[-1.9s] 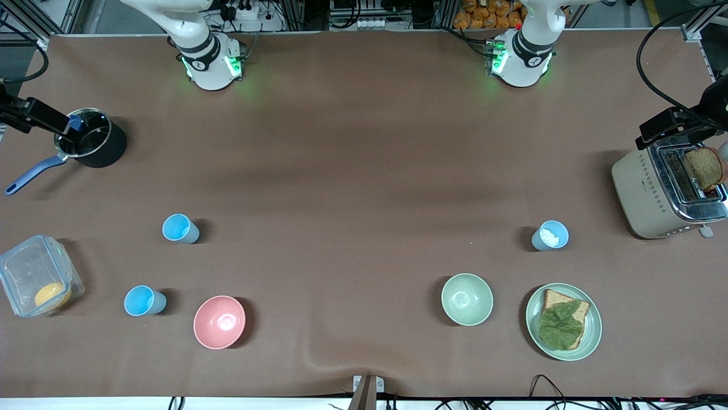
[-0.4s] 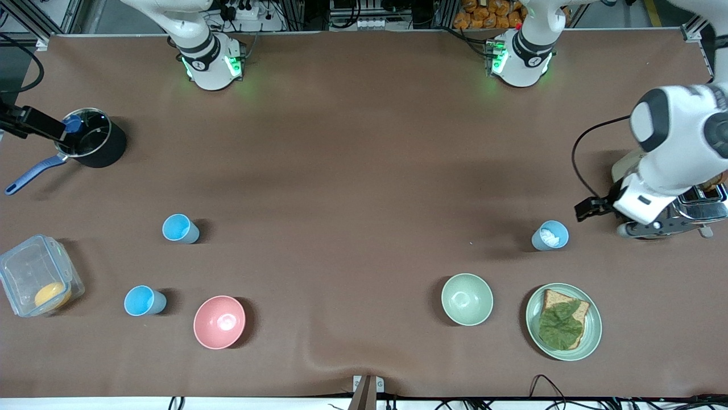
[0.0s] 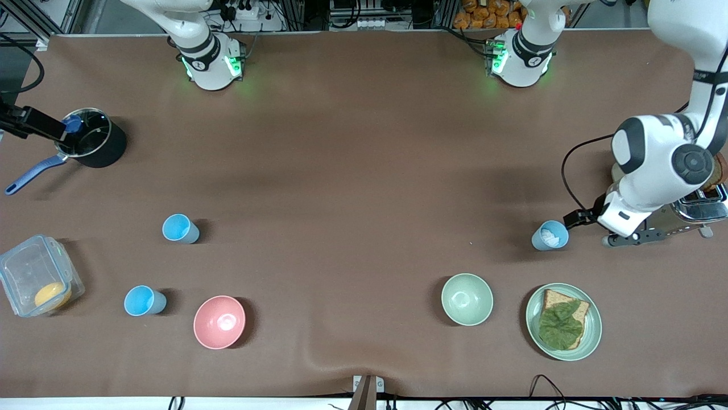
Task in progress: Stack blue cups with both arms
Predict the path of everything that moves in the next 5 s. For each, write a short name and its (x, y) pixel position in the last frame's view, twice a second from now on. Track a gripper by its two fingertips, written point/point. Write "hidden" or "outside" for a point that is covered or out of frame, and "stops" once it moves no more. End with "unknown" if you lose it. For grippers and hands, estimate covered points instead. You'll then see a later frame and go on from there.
pale blue cup with white inside: (551, 236) (551, 236) (547, 234) (513, 229) (447, 213) (398, 201) (365, 194) (357, 192) stops
robot's left gripper: (569, 227)/(601, 223) (559, 227)/(586, 224) (558, 229)/(572, 227) (530, 228)/(531, 228) (455, 209)/(456, 209) (392, 189)/(393, 188) (363, 183)/(364, 183) (360, 192)/(378, 181) (394, 200)/(420, 179) (456, 209)/(487, 190) (538, 196)/(575, 177)
robot's right gripper: (30, 135)/(72, 143) (31, 135)/(72, 143) (31, 135)/(72, 143) (31, 135)/(72, 143) (32, 134)/(73, 142) (30, 132)/(72, 140) (64, 142)/(102, 150) (123, 193)/(155, 199) (146, 225)/(174, 230) (166, 223)/(186, 227) (181, 227)/(182, 228)

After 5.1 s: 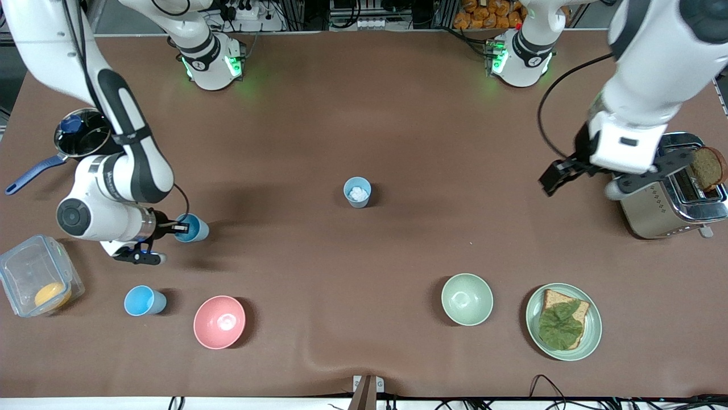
bright blue cup: (191, 228) (239, 215) (315, 188) (352, 180) (357, 185) stops
robot's left gripper: (547, 193)/(584, 174) (590, 178)/(636, 166) (619, 167)/(667, 158) (620, 158)/(668, 150) (622, 151)/(670, 143) (621, 148)/(668, 139) (620, 148)/(667, 139) (621, 152)/(667, 143) (619, 155)/(665, 146) (613, 153)/(660, 145) (612, 150)/(659, 143)
robot's right gripper: (183, 228)/(184, 228) (222, 219)/(223, 219) (310, 188)/(311, 188) (344, 181)/(344, 181) (346, 185)/(347, 185) (340, 185)/(353, 186) (302, 192)/(334, 192) (198, 196)/(235, 194) (80, 169)/(123, 166) (42, 146)/(86, 146) (39, 138)/(84, 138)

